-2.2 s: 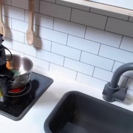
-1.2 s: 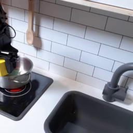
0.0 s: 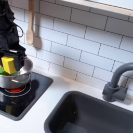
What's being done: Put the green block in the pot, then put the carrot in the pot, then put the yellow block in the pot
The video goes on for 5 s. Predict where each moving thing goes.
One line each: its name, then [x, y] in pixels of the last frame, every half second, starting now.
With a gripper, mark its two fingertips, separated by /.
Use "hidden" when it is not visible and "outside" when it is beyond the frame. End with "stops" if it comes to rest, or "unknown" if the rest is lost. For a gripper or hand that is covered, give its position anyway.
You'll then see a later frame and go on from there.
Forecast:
yellow block: [9, 65] [16, 68] [20, 69] stops
gripper: [7, 63]/[19, 66] [7, 64]/[21, 67] [6, 66]/[21, 69] outside/[14, 69] outside/[9, 64] outside/[7, 57] outside/[7, 51] outside/[7, 35] outside/[7, 33] outside/[6, 26] outside/[7, 12]

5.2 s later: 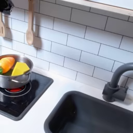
gripper: outside/[8, 7] outside outside outside outside outside outside outside outside outside outside

